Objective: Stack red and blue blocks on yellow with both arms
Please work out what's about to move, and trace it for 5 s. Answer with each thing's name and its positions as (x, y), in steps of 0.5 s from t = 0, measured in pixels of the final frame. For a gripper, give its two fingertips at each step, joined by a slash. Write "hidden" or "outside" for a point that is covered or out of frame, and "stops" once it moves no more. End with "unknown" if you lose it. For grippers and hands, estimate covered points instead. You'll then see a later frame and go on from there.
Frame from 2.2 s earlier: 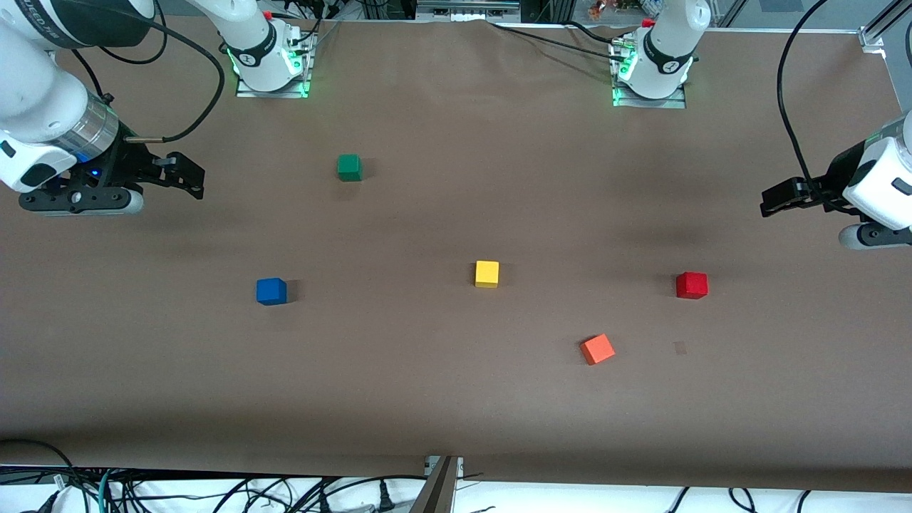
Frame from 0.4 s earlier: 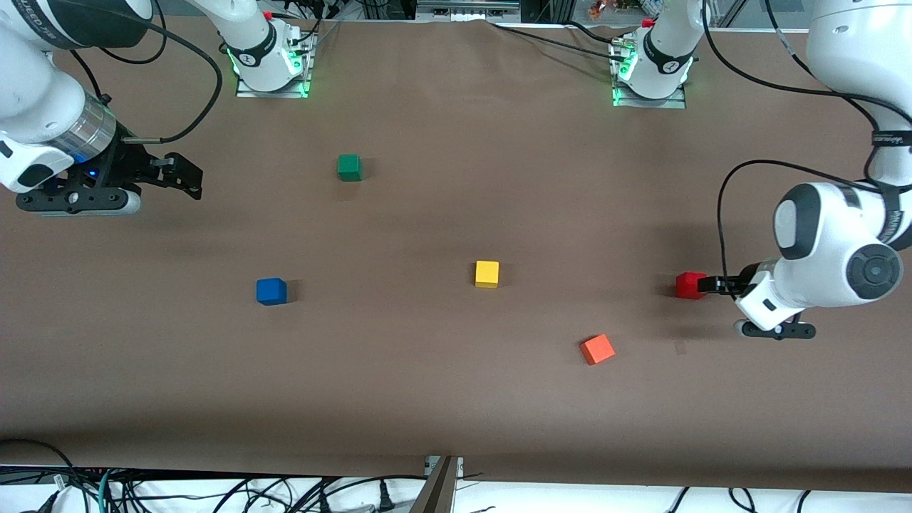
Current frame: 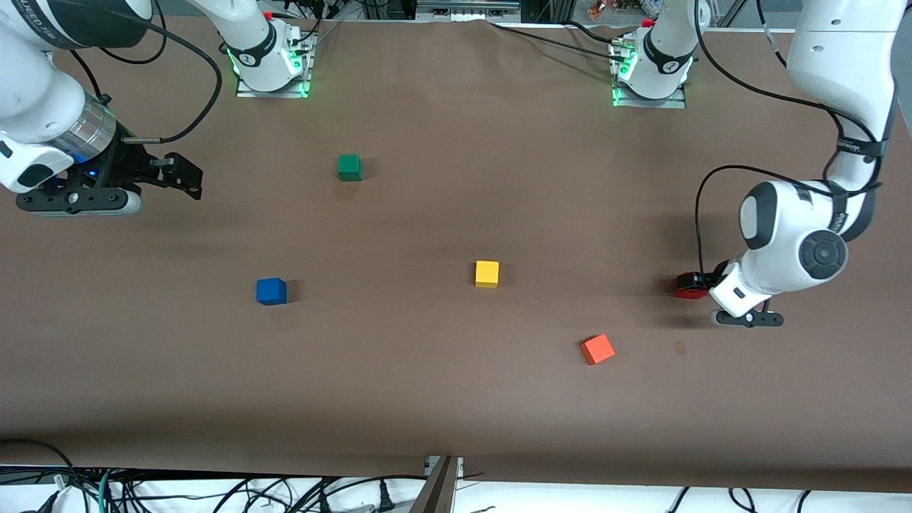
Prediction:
red block: (693, 285) (691, 285) (688, 289) (673, 298) (647, 302) hidden (500, 271) (489, 269) stops
robot's left gripper: (682, 287)/(720, 289) (672, 281)/(710, 284) (679, 283)/(701, 285) (672, 294)/(695, 298) (583, 285)/(608, 289) (504, 273)/(529, 274) (481, 264)/(504, 264) (475, 264)/(498, 265) (476, 265)/(499, 266) (490, 286)/(533, 284) (643, 334)/(693, 324)
robot's right gripper: (141, 196)/(197, 195) (141, 196)/(197, 195) (141, 196)/(197, 195) (141, 196)/(197, 195) (141, 196)/(197, 195) (141, 196)/(196, 195) (141, 196)/(196, 195) (140, 196)/(196, 195) (140, 196)/(196, 195) (141, 197)/(197, 197) (174, 227)/(223, 225)

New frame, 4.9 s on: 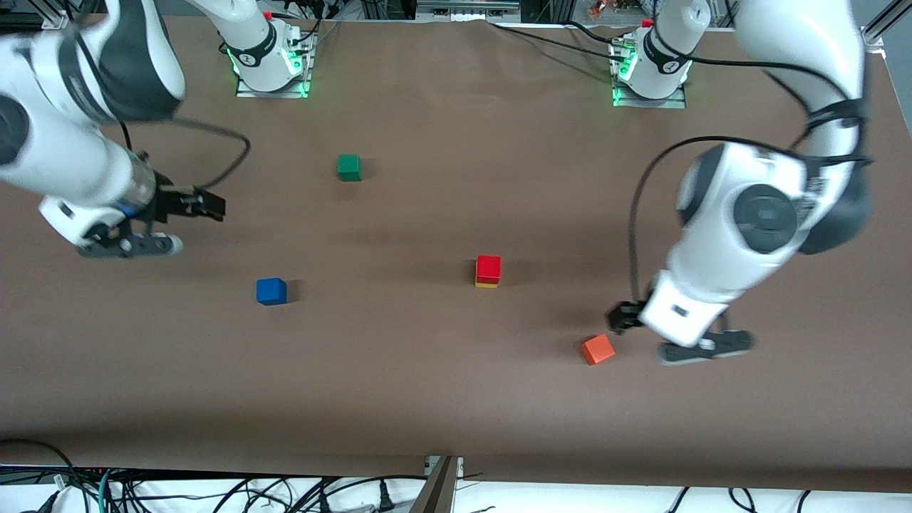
blue block: (271, 291) (271, 291) (271, 291) (271, 291) (271, 291) (269, 292) (343, 276) (422, 259) (483, 257) stops
robot's left gripper: (618, 329)/(668, 321) (745, 312)/(799, 304) (818, 264)/(874, 258) (796, 228)/(852, 223) stops
robot's right gripper: (168, 218)/(219, 217) (178, 260)/(224, 260) (225, 293)/(266, 290) (241, 295)/(279, 293) (252, 290)/(281, 289) (257, 290)/(278, 289) (282, 285)/(305, 285) (397, 244)/(422, 247) (472, 245)/(496, 249) (474, 253)/(498, 256) (474, 255)/(498, 257)

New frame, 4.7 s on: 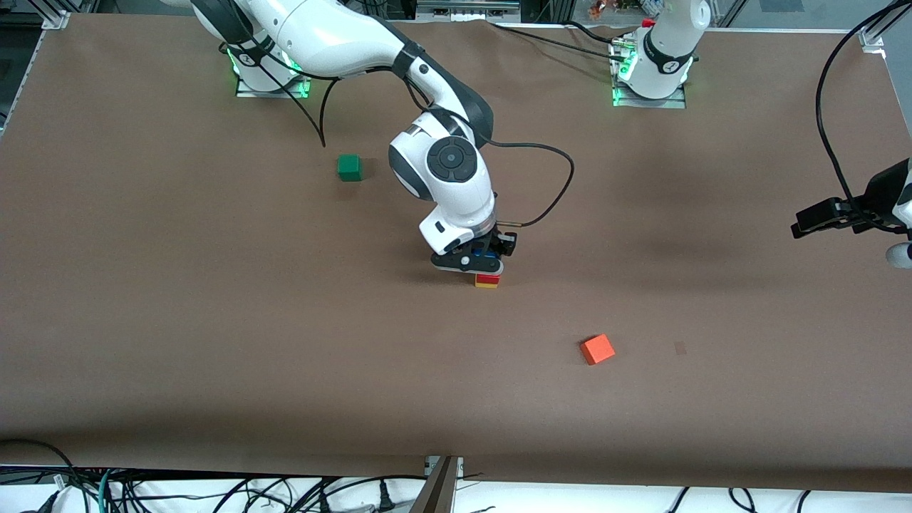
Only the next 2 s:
robot's right gripper: (474, 254)/(498, 256) (475, 256)/(498, 258) (472, 257)/(502, 260) (463, 256)/(503, 261) (390, 257)/(435, 268)

